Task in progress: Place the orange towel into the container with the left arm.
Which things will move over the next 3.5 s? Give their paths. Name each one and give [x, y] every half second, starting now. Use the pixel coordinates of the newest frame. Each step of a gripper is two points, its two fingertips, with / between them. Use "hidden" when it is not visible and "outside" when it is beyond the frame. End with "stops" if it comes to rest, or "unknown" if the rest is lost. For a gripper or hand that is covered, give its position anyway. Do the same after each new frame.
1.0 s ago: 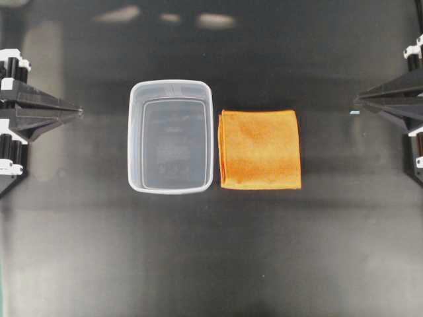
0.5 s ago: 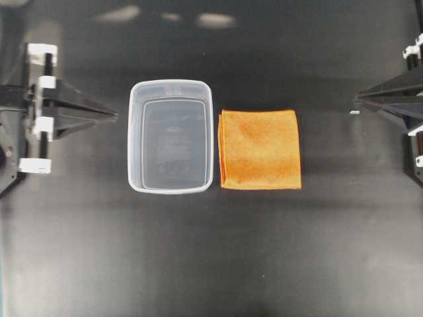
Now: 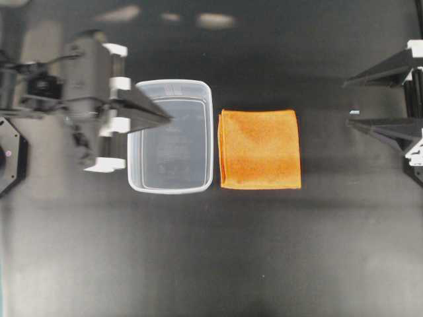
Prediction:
orange towel: [260, 150] [260, 150] [260, 150] [260, 150] [263, 147] [270, 141] [217, 134] [185, 130]
robot's left gripper: [170, 114]/[170, 120] [227, 99]/[227, 150] [261, 117]/[263, 162] [263, 126]/[265, 167] [263, 141]/[263, 165] [274, 142]/[273, 149] [209, 119]/[208, 127] [176, 124]/[175, 132]
robot's right gripper: [354, 129]/[349, 79] [371, 127]/[366, 76] [377, 128]/[371, 77] stops

